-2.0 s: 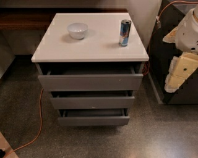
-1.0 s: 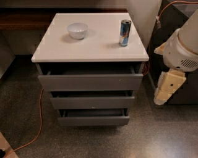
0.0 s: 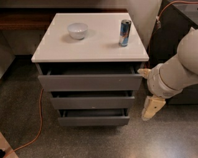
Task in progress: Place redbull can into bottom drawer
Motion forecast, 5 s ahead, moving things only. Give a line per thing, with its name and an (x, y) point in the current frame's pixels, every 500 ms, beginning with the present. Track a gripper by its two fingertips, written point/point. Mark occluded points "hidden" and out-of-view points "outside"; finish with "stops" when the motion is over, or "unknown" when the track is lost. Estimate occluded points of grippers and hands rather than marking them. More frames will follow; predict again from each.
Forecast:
robot gripper: (138, 71)/(145, 119) (128, 81)/(137, 124) (125, 84)/(134, 125) (123, 88)/(132, 128) (120, 98)/(130, 134) (119, 101)/(127, 135) (116, 104)/(123, 136) (113, 107)/(118, 137) (110, 109)/(115, 139) (110, 113)/(115, 142) (110, 116)/(115, 143)

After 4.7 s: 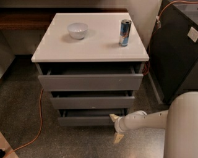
robot gripper: (110, 115)/(115, 143) (110, 116)/(115, 144) (109, 118)/(113, 145) (107, 119)/(112, 145) (107, 118)/(110, 142) (107, 115)/(109, 139) (107, 113)/(108, 135) (106, 112)/(107, 131) (105, 115)/(105, 126) (105, 118)/(105, 126) (105, 118)/(105, 126)

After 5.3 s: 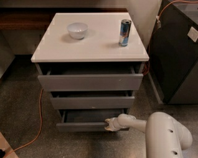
gray drawer: (93, 116) (93, 118) (93, 119) (93, 121) (93, 123) (93, 124) (93, 125) (93, 127) stops
robot gripper: (105, 120)/(105, 128) (105, 122)/(105, 130) (104, 125)/(105, 132) (104, 127)/(104, 135) (104, 130)/(104, 138) (104, 131)/(104, 139) (104, 134)/(104, 140) (104, 136)/(104, 142) (103, 138)/(103, 142) (103, 135)/(104, 142) (105, 121)/(107, 140)

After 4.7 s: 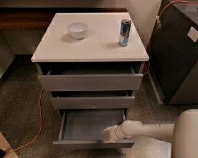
robot gripper: (103, 131)/(104, 142) (107, 115)/(109, 140) (108, 107)/(111, 136) (108, 104)/(112, 133) (108, 104)/(112, 133) (111, 101)/(111, 130) (113, 95)/(111, 125) (115, 87)/(113, 118) (118, 80)/(115, 111) (119, 73)/(116, 105) (120, 68)/(117, 102)

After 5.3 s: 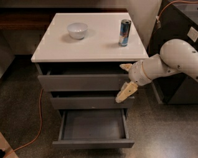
robot gripper: (120, 65)/(118, 101) (122, 58)/(118, 93) (124, 49)/(119, 82) (128, 42)/(118, 73) (131, 37)/(118, 63) (134, 33)/(119, 55) (137, 28)/(120, 47) (138, 26)/(120, 43) (138, 24)/(119, 39) (133, 23)/(118, 35) (127, 25)/(118, 32)

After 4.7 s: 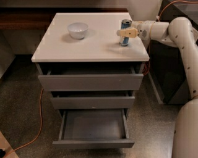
Red Bull can: (125, 33) (125, 33) (124, 35) (122, 39) (119, 48) (116, 57) (113, 68) (110, 78) (110, 85) (110, 88) (108, 91)
robot gripper: (129, 24)/(118, 33) (126, 25)/(118, 32) (124, 27)/(118, 33) (123, 31)/(117, 39) (120, 40)/(113, 48) (117, 48)/(110, 57) (113, 59)/(107, 69) (110, 70)/(104, 79) (110, 77)/(105, 86) (109, 80)/(104, 89) (107, 84)/(102, 92)

